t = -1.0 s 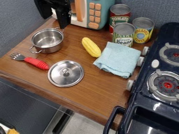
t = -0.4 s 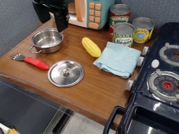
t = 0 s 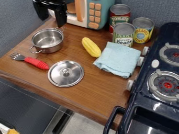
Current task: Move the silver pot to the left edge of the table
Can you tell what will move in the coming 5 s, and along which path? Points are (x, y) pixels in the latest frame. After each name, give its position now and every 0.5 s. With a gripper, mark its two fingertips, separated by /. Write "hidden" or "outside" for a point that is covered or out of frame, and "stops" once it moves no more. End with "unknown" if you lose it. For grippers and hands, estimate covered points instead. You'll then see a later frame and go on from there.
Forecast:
silver pot: (47, 41) (47, 41) (47, 41) (47, 41) (47, 41) (47, 41) (47, 41) (47, 41) (44, 42) (43, 39) (38, 25)
black robot gripper: (43, 20)/(61, 27) (49, 18)/(66, 26) (55, 27)/(72, 34) (55, 35)/(71, 41) (52, 39)/(68, 45) (51, 43)/(67, 48) (51, 46)/(66, 52) (53, 47)/(62, 51) (53, 47)/(57, 50) (53, 42)/(57, 44) (51, 29)/(55, 30)

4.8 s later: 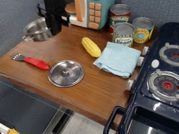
silver pot: (39, 29) (36, 19) (33, 22) (30, 28) (32, 33) (39, 36) (42, 42) (42, 45) stops
black robot gripper: (52, 33)/(56, 35) (51, 22)/(54, 24) (49, 22)/(53, 23) (47, 26)/(50, 25) (46, 28)/(49, 27) (51, 32)/(54, 30) (53, 38)/(56, 37) (52, 42)/(55, 40) (50, 44)/(57, 39) (42, 29)/(55, 24) (33, 15)/(52, 9)

